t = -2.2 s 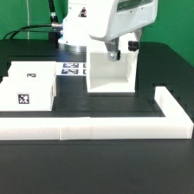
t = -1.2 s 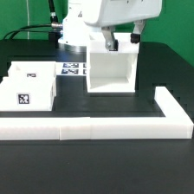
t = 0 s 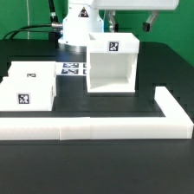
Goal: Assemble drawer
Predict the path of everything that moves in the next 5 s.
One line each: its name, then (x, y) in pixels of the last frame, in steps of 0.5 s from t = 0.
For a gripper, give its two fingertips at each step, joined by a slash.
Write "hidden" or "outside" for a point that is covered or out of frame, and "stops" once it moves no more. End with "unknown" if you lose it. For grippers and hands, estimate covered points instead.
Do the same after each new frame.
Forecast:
white drawer housing: (112, 62) (112, 62) (112, 62) (112, 62) (112, 63) (111, 64) (113, 73) (118, 85) (117, 86) (120, 86) (127, 83)
gripper: (118, 31)/(145, 31) (119, 33)/(147, 32) (118, 41)/(145, 40) (121, 43)/(141, 42) (131, 43)/(132, 43) (130, 43)/(132, 43) (135, 50)/(136, 50) (144, 63)/(146, 63) (146, 65)/(149, 65) (149, 64)/(151, 64) (158, 67)/(160, 67)

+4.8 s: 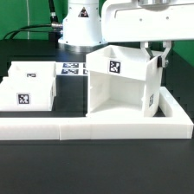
white drawer housing: (124, 84) (130, 83) (136, 81) (140, 83) (145, 85) (149, 86) stops
gripper: (157, 66)/(159, 66) (158, 67)/(160, 67) (157, 66)/(158, 67) (160, 71)/(161, 71) (167, 76)/(167, 76) (165, 74)/(171, 77) (163, 72)/(177, 78) (143, 42)/(167, 41) (129, 42)/(165, 40) (108, 44)/(145, 40) (70, 43)/(107, 41)

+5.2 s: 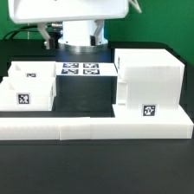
white drawer with knob: (26, 93) (26, 93) (26, 93) (26, 93) (26, 93) (27, 93) (29, 93) (36, 92) (47, 92) (54, 95) (65, 97)
gripper: (56, 47)/(92, 44) (50, 50)/(85, 48) (40, 73)/(73, 72) (34, 92)/(65, 92) (37, 94)/(68, 94) (50, 94)/(55, 94) (52, 94)/(54, 94) (58, 92)/(60, 92) (65, 91)/(67, 91) (72, 93)/(73, 92) (68, 93)/(69, 92)

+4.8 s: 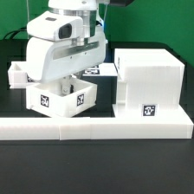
white drawer with knob: (62, 97) (70, 99) (79, 100) (79, 100) (78, 100) (76, 101) (70, 101) (73, 104) (81, 106) (87, 107) (91, 108)
gripper: (69, 92)/(70, 92) (71, 92)/(71, 92) (67, 93)/(67, 92) (68, 93)/(68, 93) (69, 93)/(69, 93) (67, 94)/(67, 93) (61, 94)/(62, 93) (64, 97)/(65, 96) (75, 100)/(75, 100) (78, 102)/(78, 101) (81, 102)/(82, 101)

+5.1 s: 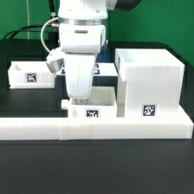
white drawer with knob: (92, 108) (93, 108) (94, 108) (96, 107) (97, 106) (99, 106) (101, 106) (101, 107) (103, 107) (103, 107) (105, 107)
gripper: (81, 102)/(82, 101) (82, 102)/(82, 102) (82, 103)/(82, 102) (82, 101)/(82, 100) (84, 100)/(84, 99) (85, 101)/(85, 100) (87, 101)/(87, 100) (87, 101)/(87, 101) (89, 102)/(89, 101) stops

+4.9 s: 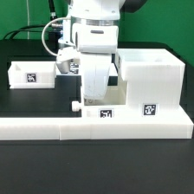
white drawer with knob: (105, 107) (105, 107) (104, 107) (104, 107) (108, 106) (107, 108) (107, 108) (107, 108) (112, 108) (120, 107) (129, 107)
gripper: (90, 103)/(90, 102) (92, 103)/(92, 102) (90, 103)/(90, 102) (93, 103)/(93, 102) (92, 103)/(92, 102) (92, 102)/(91, 94) (81, 85)/(78, 75) (66, 87)/(63, 76) (52, 100)/(48, 86) (63, 107)/(58, 92) (85, 108)/(79, 92)

